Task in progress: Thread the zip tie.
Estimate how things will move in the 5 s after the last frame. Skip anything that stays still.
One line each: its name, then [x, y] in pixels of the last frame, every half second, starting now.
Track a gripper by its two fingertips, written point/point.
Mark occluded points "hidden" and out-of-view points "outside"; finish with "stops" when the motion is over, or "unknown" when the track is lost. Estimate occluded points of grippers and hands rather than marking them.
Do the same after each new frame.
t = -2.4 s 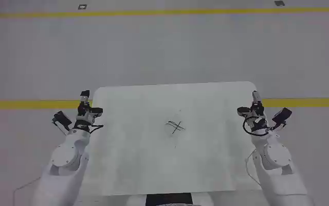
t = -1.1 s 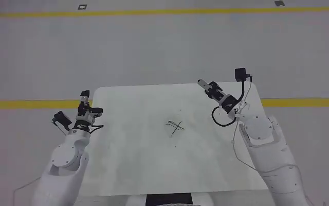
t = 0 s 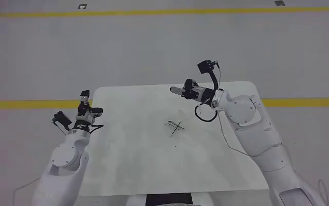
robot's right gripper: [170, 90]/[185, 85] [170, 90]/[185, 85] [162, 118]/[180, 102] [159, 119]/[176, 103] [164, 124]/[181, 106] [165, 130]/[181, 112] [163, 134]/[179, 114] [164, 133]/[179, 113] [167, 133]/[181, 113] [171, 127]/[175, 122] [171, 127]/[175, 122]

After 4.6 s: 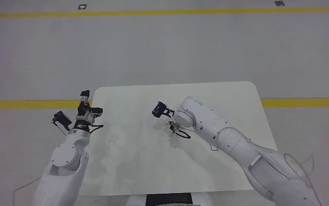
black zip tie: [176, 125] [176, 125] [175, 125] [174, 125] [173, 124] [172, 124] [169, 125] [168, 125] [168, 124] [167, 120] [166, 117]
robot's right gripper: [171, 128]/[175, 122] [171, 126]/[175, 122] [172, 127]/[175, 123] [173, 127]/[176, 125] [174, 123]/[174, 123] [172, 125]/[172, 125] [172, 128]/[173, 127] [168, 130]/[171, 126] [167, 129]/[171, 126] [168, 126]/[168, 126] [167, 121]/[167, 121]

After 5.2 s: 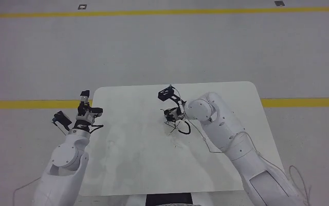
black zip tie: [166, 115] [164, 108] [161, 102] [159, 97] [156, 93] [152, 91] [147, 90] [146, 92] [144, 93] stops
robot's left gripper: [98, 109]/[86, 91] [98, 108]/[87, 90] [89, 98]/[106, 94] [92, 93]/[119, 99] [104, 94]/[133, 109] [113, 91]/[140, 108] [119, 91]/[145, 110] [120, 90]/[144, 107] [120, 88]/[144, 105] [126, 88]/[144, 105] [135, 93]/[141, 100]
robot's right gripper: [164, 117]/[164, 117] [160, 115]/[160, 114] [160, 105]/[160, 105] [159, 99]/[159, 99] [155, 94]/[155, 94] [149, 92]/[149, 92] [144, 93]/[145, 93] [144, 93]/[144, 93] [141, 95]/[142, 95] stops

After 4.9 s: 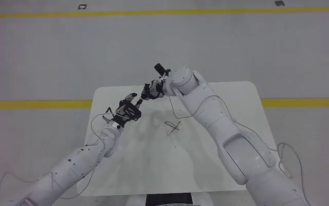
black zip tie: [143, 94] [143, 94] [143, 95] [141, 96] [139, 97] [143, 98] [147, 99] [147, 102] [145, 106] [143, 107] [142, 109]
robot's left gripper: [133, 92]/[142, 100] [138, 97]/[139, 97] [139, 98]/[139, 98] [135, 97]/[135, 97] [134, 100]/[134, 100] [140, 103]/[140, 103] [144, 105]/[144, 105] [140, 108]/[140, 108] [139, 110]/[139, 110] [134, 114]/[134, 114] [134, 114]/[134, 114]
robot's right gripper: [141, 94]/[141, 94] [140, 94]/[141, 94] [136, 89]/[147, 99] [144, 79]/[159, 97] [151, 79]/[162, 98] [160, 81]/[161, 103] [161, 82]/[160, 105] [159, 85]/[157, 107] [162, 86]/[156, 108] [162, 88]/[154, 110] [154, 98]/[152, 107]

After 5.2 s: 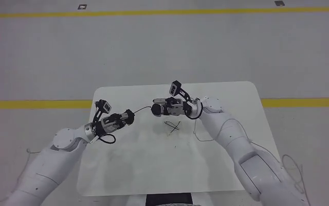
robot's left gripper: [134, 114]/[134, 114] [134, 114]/[134, 114] [134, 114]/[134, 114] [134, 114]/[134, 114] [134, 114]/[134, 114] [132, 114]/[128, 105] [134, 119]/[126, 105] [134, 121]/[118, 106] [137, 120]/[122, 105] [138, 119]/[123, 104] [139, 119]/[125, 104]
robot's right gripper: [154, 99]/[151, 110] [153, 102]/[150, 110] [150, 104]/[149, 110] [149, 105]/[148, 108] [149, 106]/[149, 106] [152, 103]/[152, 103] [151, 103]/[151, 103] [150, 104]/[150, 104] [142, 109]/[142, 109] [140, 107]/[140, 107] [139, 108]/[139, 108]

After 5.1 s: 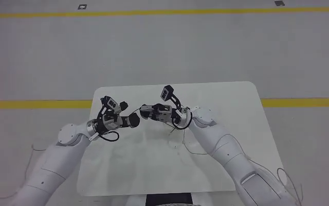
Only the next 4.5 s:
black zip tie: [137, 110] [138, 113] [137, 115] [137, 116] [136, 116] [132, 113] [127, 110] [123, 107] [120, 104] [120, 104]
robot's left gripper: [139, 120]/[125, 104] [140, 118]/[132, 108] [139, 116]/[136, 112] [138, 116]/[137, 114] [138, 115]/[138, 115] [136, 115]/[136, 115] [133, 113]/[133, 113] [124, 102]/[124, 102] stops
robot's right gripper: [139, 108]/[139, 109] [139, 113]/[139, 113] [139, 114]/[139, 115] [139, 115]/[139, 116] [138, 116]/[138, 116] [141, 107]/[142, 116] [152, 96]/[151, 112] [152, 96]/[151, 112] [145, 118]/[164, 115] [148, 121]/[170, 110]

